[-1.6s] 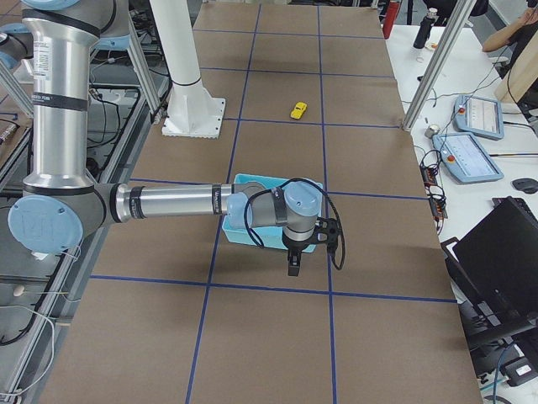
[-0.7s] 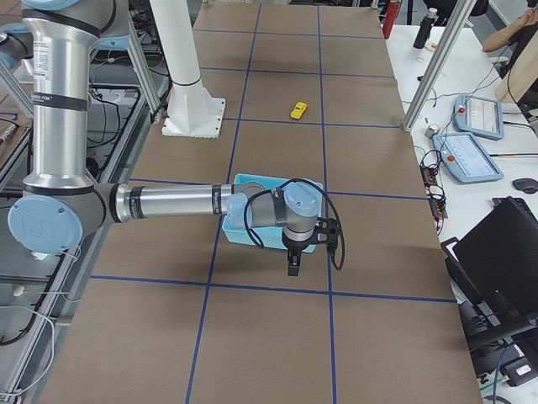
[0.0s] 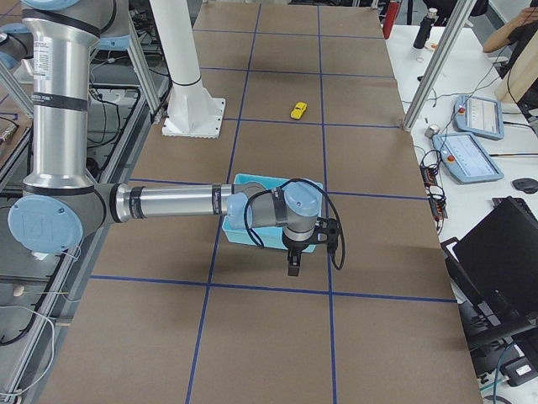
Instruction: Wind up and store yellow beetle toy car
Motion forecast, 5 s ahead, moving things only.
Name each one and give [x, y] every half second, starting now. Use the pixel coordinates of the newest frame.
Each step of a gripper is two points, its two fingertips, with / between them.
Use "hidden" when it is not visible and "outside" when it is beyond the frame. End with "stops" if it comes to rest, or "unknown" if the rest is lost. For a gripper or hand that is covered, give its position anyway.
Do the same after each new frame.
robot's left gripper: outside/[305, 2] [318, 17]/[310, 23] [315, 49]/[302, 53] [310, 72]/[294, 75] [319, 82]/[301, 83] [306, 100]/[289, 96] [304, 107]/[287, 103] [306, 111]/[289, 107] [306, 113]/[290, 109] stops

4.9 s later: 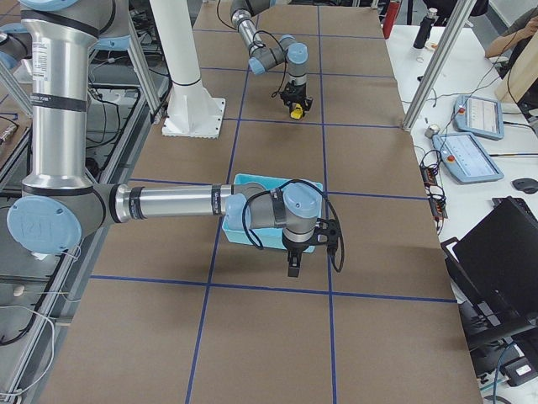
yellow beetle toy car: [298, 110] [300, 100] [303, 90] [300, 82] [293, 77] [288, 74] stops
robot's left gripper: [304, 115]/[291, 112] [302, 115]/[293, 112] [310, 98]/[300, 97] [304, 82]/[294, 82] [295, 76]/[286, 76] [293, 79]/[284, 79] stops

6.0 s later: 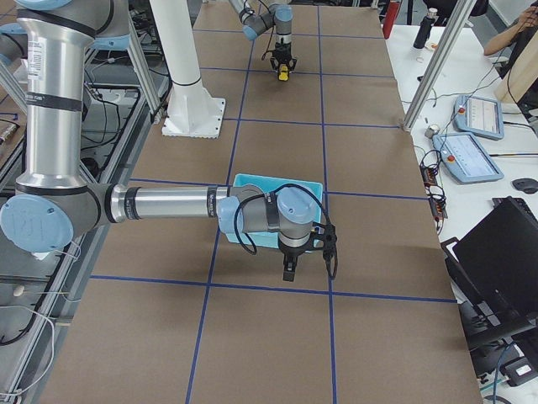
yellow beetle toy car: [283, 72] [283, 71] [282, 70] [281, 69] [281, 68] [281, 67] [278, 79] [275, 92] [272, 103] [269, 115] [268, 117]
robot's left gripper: [288, 77]/[280, 76] [287, 76]/[279, 75] [286, 75]/[278, 74] [286, 74]/[277, 73] [286, 72]/[277, 72] [286, 72]/[277, 71] [291, 69]/[277, 68] [300, 59]/[285, 59] [309, 43]/[293, 44] [315, 24]/[301, 29] [314, 9]/[306, 16]

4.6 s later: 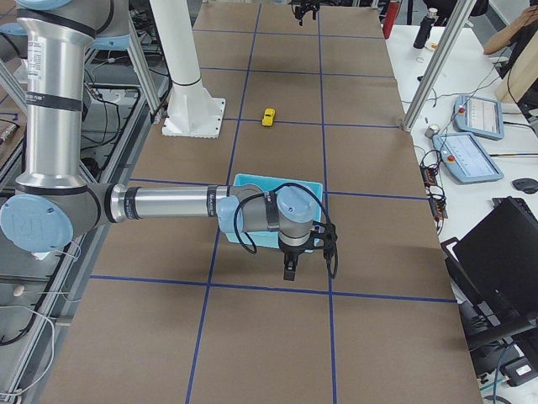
robot's left gripper: [315, 20]/[302, 26] [313, 7]/[306, 14] outside/[306, 5] outside outside stops
robot's right gripper: [292, 246]/[289, 275] [294, 246]/[291, 275] [296, 235]/[295, 264] [310, 198]/[317, 223] [310, 141]/[325, 157] [290, 119]/[308, 130] [267, 114]/[286, 121] [256, 107]/[273, 113] [255, 104]/[272, 110] [264, 108]/[282, 112] [266, 109]/[283, 112]

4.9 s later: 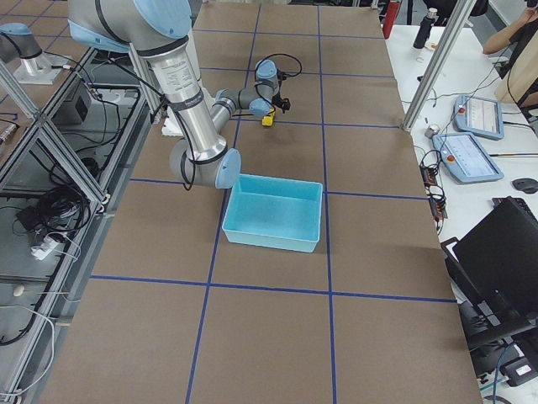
yellow beetle toy car: [268, 117] [268, 117] [268, 115] [268, 112] [275, 108] [290, 107] [287, 140] [285, 171] [285, 194] [285, 211] [281, 216]
robot's right gripper: [267, 108]/[284, 112] [262, 110]/[279, 114] [260, 110]/[277, 114] [265, 112]/[273, 114] [272, 96]/[281, 99] [289, 101]/[299, 104] [288, 132]/[300, 135] [280, 168]/[292, 170] [280, 192]/[292, 194] [280, 205]/[292, 207] [276, 209]/[287, 212]

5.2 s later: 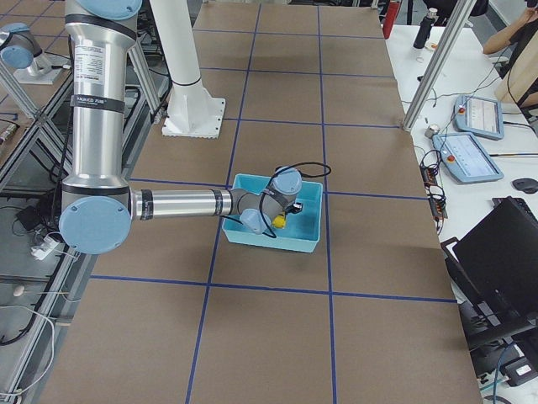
robot's right gripper: [274, 210]/[286, 212] [271, 207]/[288, 211] [275, 188]/[298, 195] [293, 184]/[313, 199] [307, 202]/[315, 227] [307, 228]/[301, 255] [286, 257]/[275, 286] [286, 257]/[279, 287] [290, 253]/[288, 283] stops

